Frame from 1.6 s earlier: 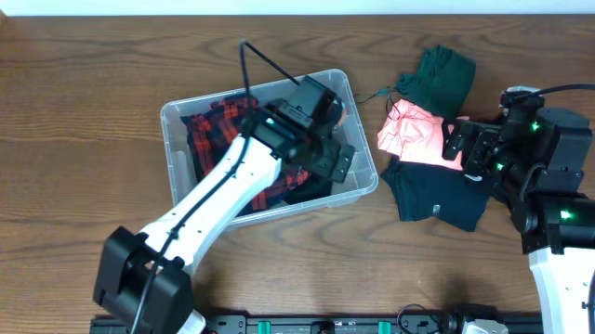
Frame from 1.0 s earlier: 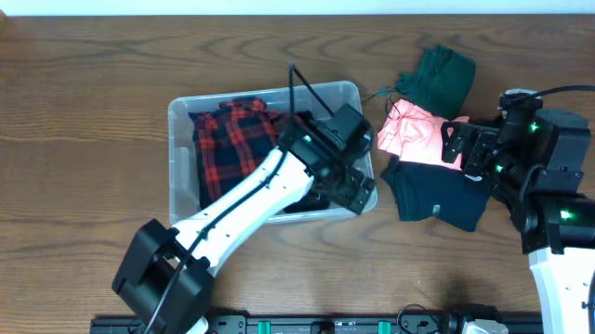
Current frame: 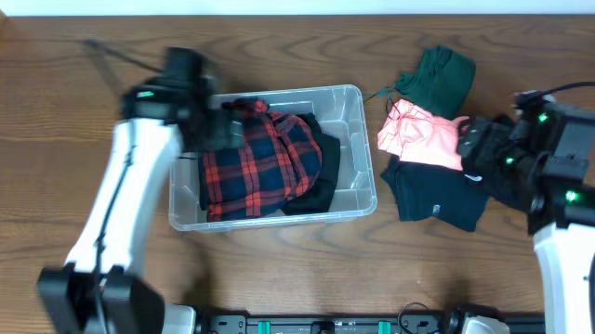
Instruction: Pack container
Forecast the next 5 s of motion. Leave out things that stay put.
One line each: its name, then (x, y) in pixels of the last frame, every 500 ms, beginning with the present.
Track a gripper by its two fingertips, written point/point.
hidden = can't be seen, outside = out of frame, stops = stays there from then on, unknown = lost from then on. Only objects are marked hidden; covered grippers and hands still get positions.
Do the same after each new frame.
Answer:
black garment with white tag: (506, 162) (506, 162) (505, 161) (503, 157) (501, 154) (477, 108) (344, 92) (260, 111) (250, 128) (242, 141) (242, 141)
robot's left gripper: (190, 144)/(236, 137) (105, 161)/(153, 136) stops
robot's right gripper: (463, 124)/(509, 140) (550, 136)/(577, 172) (534, 162)/(556, 195) (518, 164)/(532, 185) (515, 171)/(516, 172) (534, 100)/(535, 100) (358, 86)/(358, 85) (248, 126)/(249, 126) (257, 148)/(261, 148) (309, 131)/(332, 127) (459, 88)/(486, 104)

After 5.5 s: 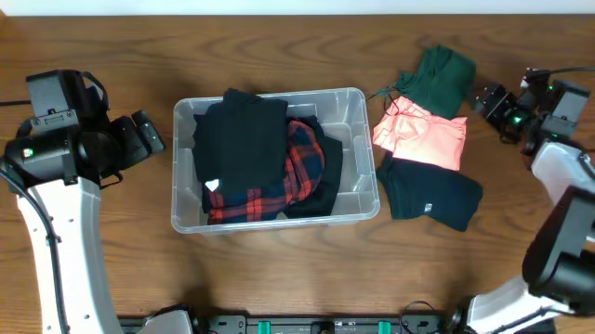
green garment: (438, 82) (438, 82) (438, 82) (439, 80) (447, 71) (455, 62) (415, 72) (306, 112) (272, 128) (244, 129) (213, 128)
robot's right gripper: (470, 87)/(490, 105) (465, 91)/(475, 111) (455, 87)/(462, 111) (449, 89)/(460, 106) (450, 102)/(451, 103) (459, 87)/(459, 87) (456, 36)/(456, 36) (317, 94)/(317, 94) (281, 118)/(281, 118) (274, 123)/(274, 123) (230, 119)/(230, 119)

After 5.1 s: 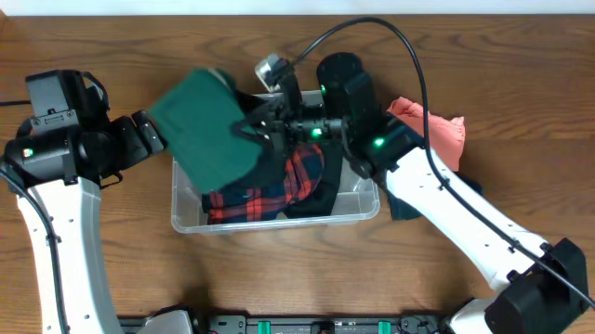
clear plastic bin: (275, 160) (275, 160) (278, 160) (283, 160) stops
black garment with white tag: (242, 141) (242, 140) (244, 140) (250, 140) (255, 139) stops
green garment: (206, 128) (278, 141) (311, 141) (332, 142) (336, 145) stops
pink garment: (419, 134) (419, 134) (420, 134) (421, 134) (422, 135) (422, 135) (422, 135) (422, 135) (422, 135) (422, 117) (422, 95)
robot's right gripper: (235, 130)/(235, 130) (316, 133)/(316, 133) (345, 136)/(345, 136) (346, 138)/(370, 133) (345, 115)/(346, 115) (337, 147)/(337, 147) (333, 95)/(369, 88) (456, 86)/(496, 104) (443, 128)/(473, 145) (444, 144)/(447, 146) (447, 103)/(447, 103)

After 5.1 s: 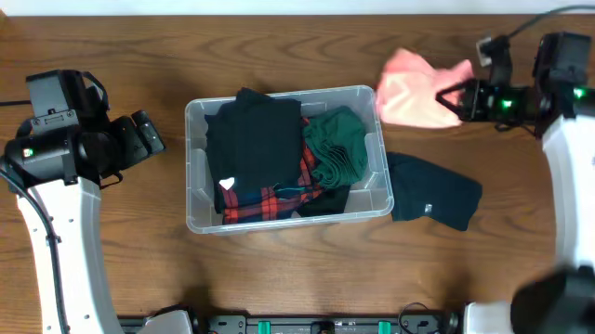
pink garment: (422, 91) (368, 109) (335, 123) (335, 125) (336, 126) stops
robot's right gripper: (437, 94)/(438, 94) (361, 109)/(361, 109) (363, 125)/(363, 125) (366, 108)/(372, 107) (325, 126)/(325, 126) (317, 134)/(320, 134) (351, 125)/(351, 125) (350, 142)/(350, 142) (379, 107)/(423, 108) (460, 155)/(491, 183) (455, 186)/(478, 214)

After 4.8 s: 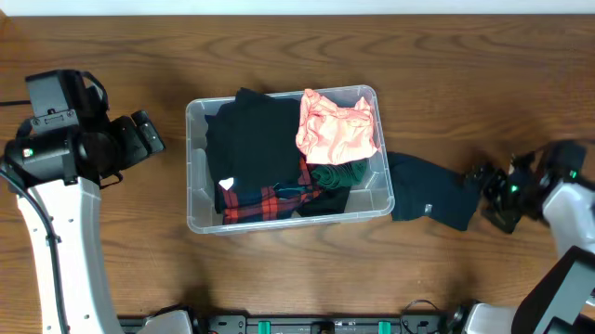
navy folded garment: (432, 191) (429, 189) (442, 148) (385, 129) (320, 173) (330, 172) (330, 173) (331, 175) stops
robot's right gripper: (457, 181)/(482, 211) (453, 202)/(458, 207) (465, 161)/(465, 162) (408, 134)/(408, 134) (350, 170)/(351, 170) (374, 147)/(388, 148) (332, 138)/(335, 137) (310, 171)/(310, 171) (350, 150)/(356, 149) (356, 172)/(356, 172) (344, 147)/(386, 136)

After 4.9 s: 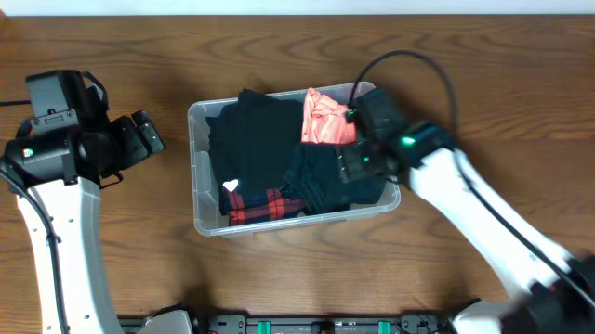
robot's right gripper: (341, 162)/(375, 154) (382, 154)/(440, 127) (432, 190)/(496, 167) (476, 197)/(548, 188) (465, 205)/(526, 206) (449, 195)/(506, 193) (445, 182)/(501, 179) (440, 178)/(494, 176) (433, 185)/(483, 183) stops

